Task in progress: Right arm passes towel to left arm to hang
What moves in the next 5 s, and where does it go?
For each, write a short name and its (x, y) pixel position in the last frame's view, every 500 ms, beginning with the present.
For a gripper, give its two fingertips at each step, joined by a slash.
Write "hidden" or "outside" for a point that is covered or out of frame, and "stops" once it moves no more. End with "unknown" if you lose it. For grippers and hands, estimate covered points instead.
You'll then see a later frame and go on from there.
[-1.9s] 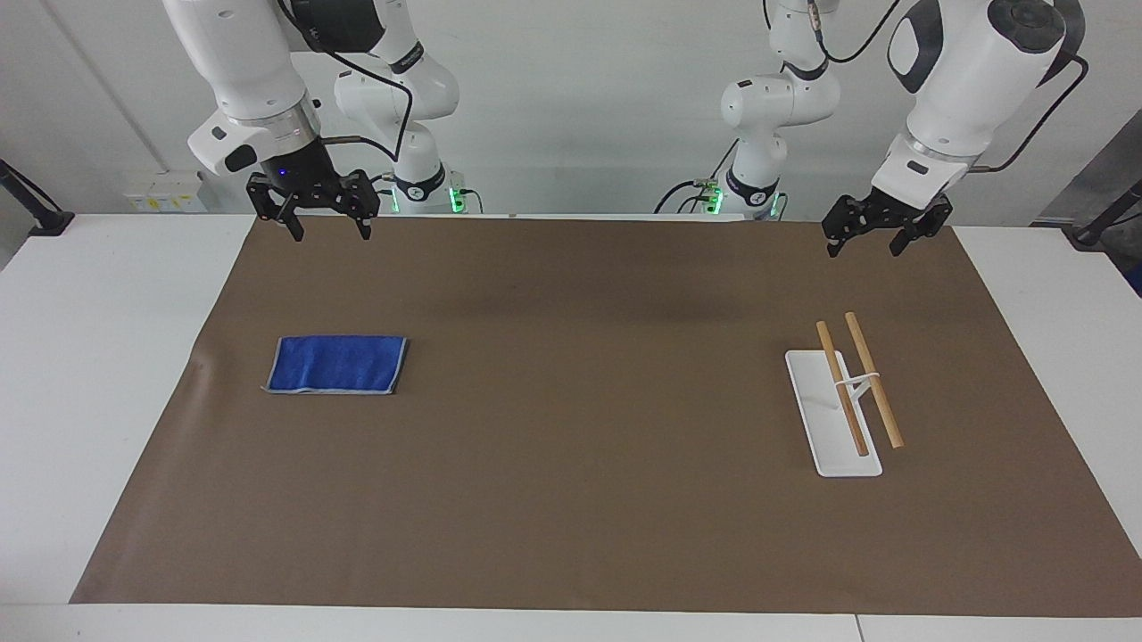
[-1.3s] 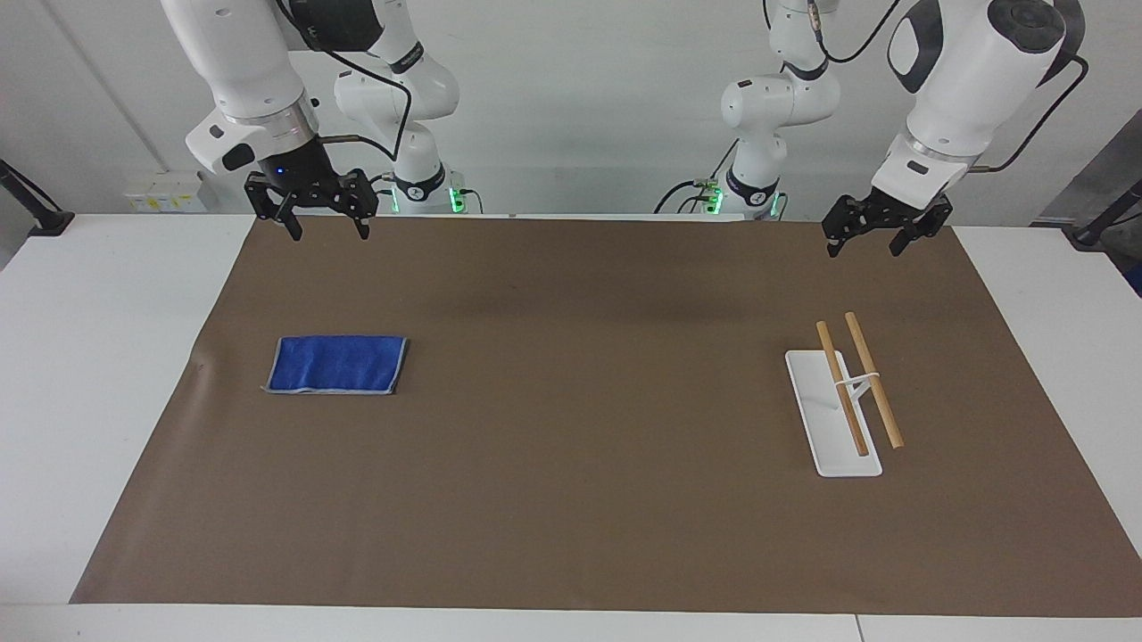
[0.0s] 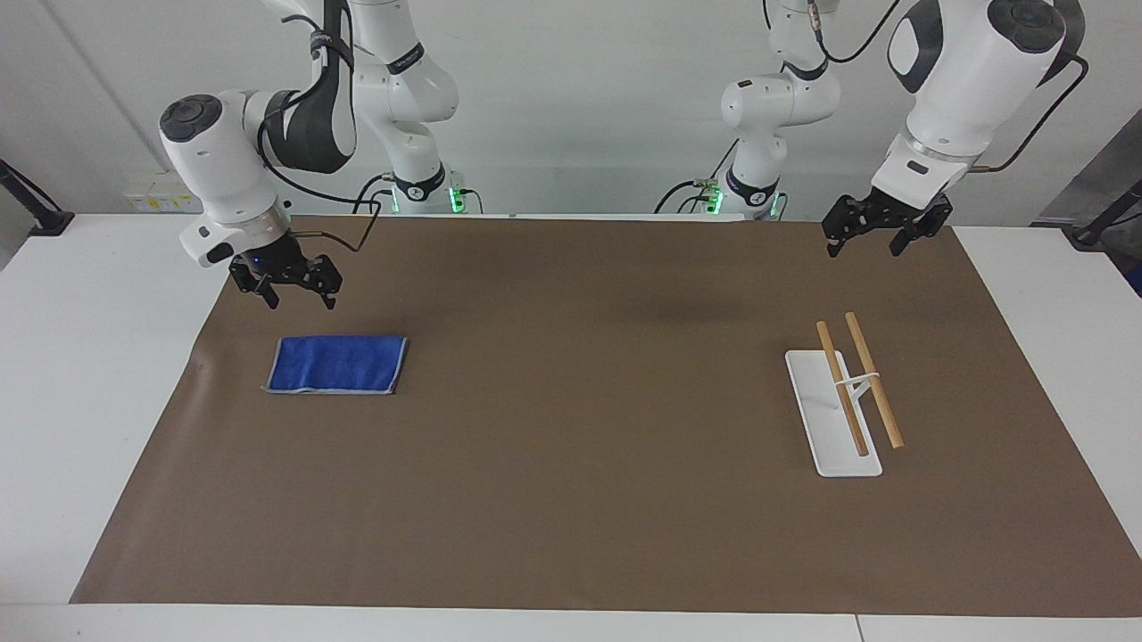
blue towel: (337, 364) (337, 364) (337, 364) (338, 364) (341, 366) (343, 367) (340, 372) (368, 367) (437, 333) (504, 295) (568, 275)
robot's left gripper: (835, 252)/(893, 250) (835, 252)/(893, 250) (835, 252)/(893, 250) (835, 252)/(893, 250) (839, 252)/(896, 250) (839, 252)/(896, 250) (839, 252)/(896, 250) (839, 252)/(896, 250) (839, 253)/(897, 250) (844, 270)/(899, 261) (837, 293)/(885, 280)
robot's right gripper: (277, 306)/(330, 306) (285, 339)/(335, 339) (297, 358)/(346, 358) (312, 369)/(359, 368) (321, 370)/(367, 369) (328, 372)/(362, 371) (341, 375)/(347, 375) (357, 365)/(363, 364) (426, 328)/(432, 327) (491, 287)/(497, 285) (563, 271)/(568, 269)

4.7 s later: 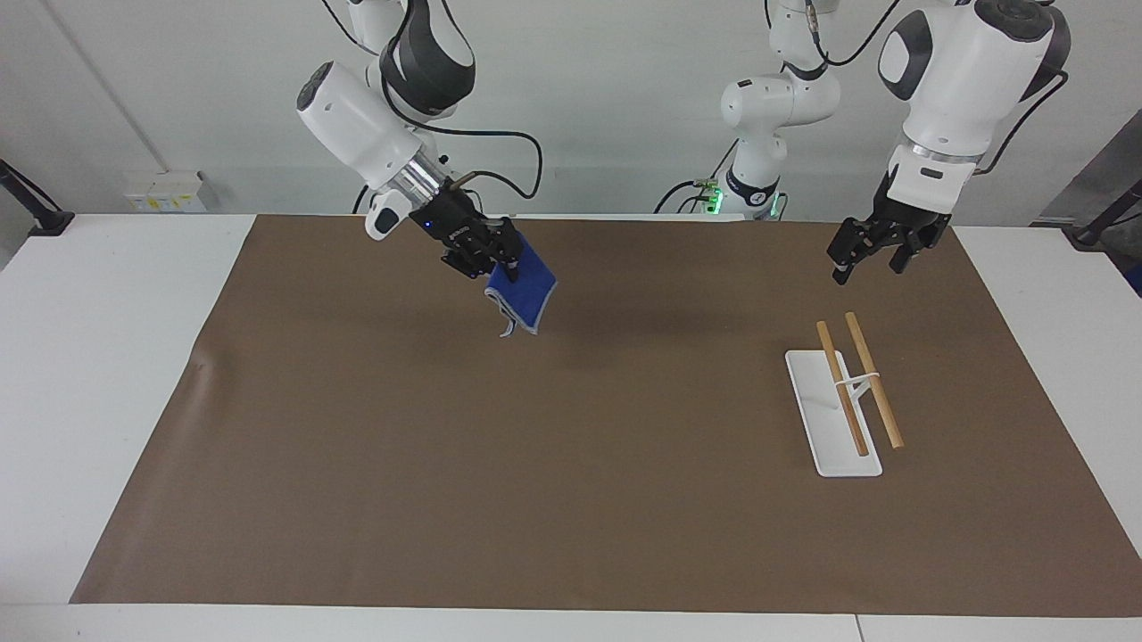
blue towel: (521, 285) (589, 271) (609, 270) stops
robot's left gripper: (842, 279)/(895, 268) (837, 300)/(881, 286) (780, 299)/(815, 282) (729, 294)/(753, 274) (708, 282)/(716, 255) (699, 277)/(699, 248) (683, 276)/(676, 248) (679, 295)/(668, 270) (678, 306)/(661, 282) (674, 306)/(658, 284) (646, 298)/(642, 283)
robot's right gripper: (513, 283)/(518, 281) (580, 268)/(585, 266) (608, 274)/(612, 272) stops

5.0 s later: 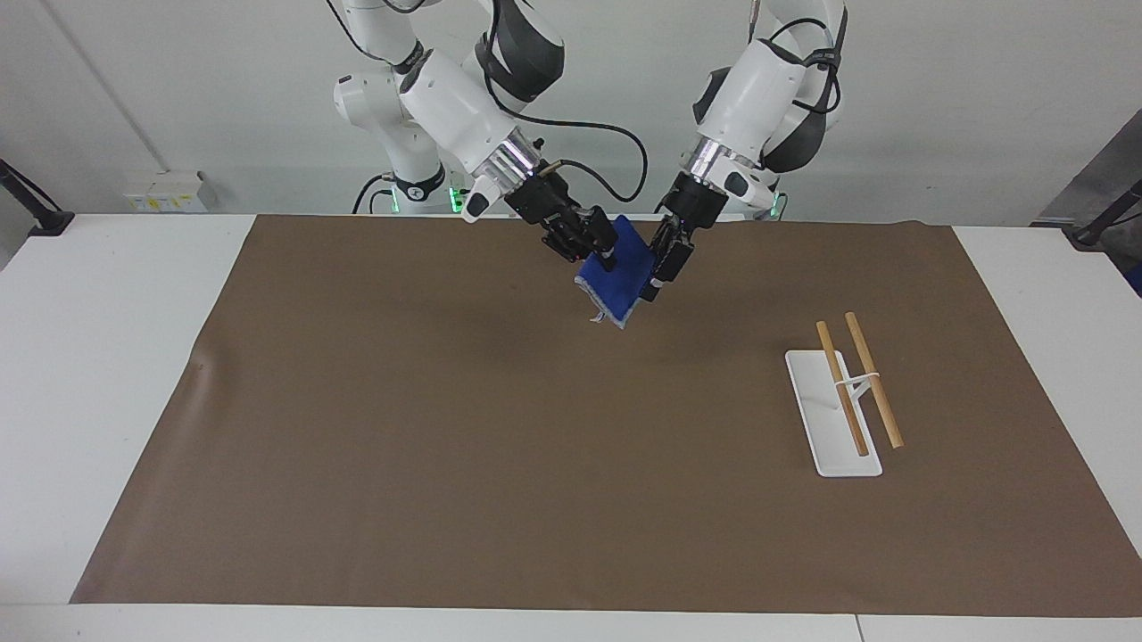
blue towel: (617, 271) (616, 271) (616, 271) (622, 273) (700, 310) (787, 351) (842, 372) (867, 377) (865, 379) (852, 382) (846, 383)
robot's left gripper: (647, 298)/(643, 282) (641, 296)/(644, 289) (642, 293)/(643, 293) (651, 297)/(651, 297) (719, 326)/(719, 325) (835, 352)/(834, 351) (898, 372)/(898, 372) (943, 372)/(943, 372) (935, 371)/(935, 370) (901, 368)/(897, 363) (932, 376)/(913, 354)
robot's right gripper: (612, 271)/(616, 270) (612, 271)/(616, 270) (612, 271)/(616, 270) (612, 271)/(617, 270) (592, 273)/(619, 267) (524, 267)/(566, 262) (457, 237)/(508, 238) (384, 239)/(438, 242) (345, 236)/(403, 240) (297, 229)/(359, 237) (273, 235)/(334, 245)

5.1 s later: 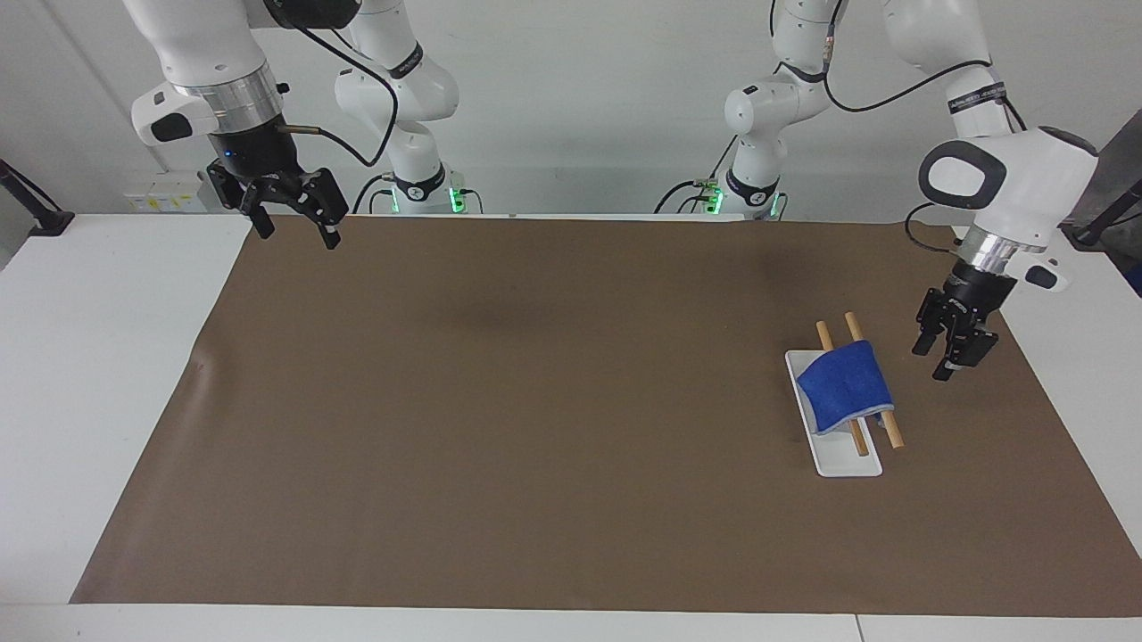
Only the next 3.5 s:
robot's left gripper: (941, 377)/(921, 353) (979, 362)/(964, 336) (980, 327)/(981, 303) (943, 302)/(976, 289) (908, 293)/(950, 289) (844, 283)/(888, 283) (867, 285)/(907, 284) (859, 278)/(917, 275)

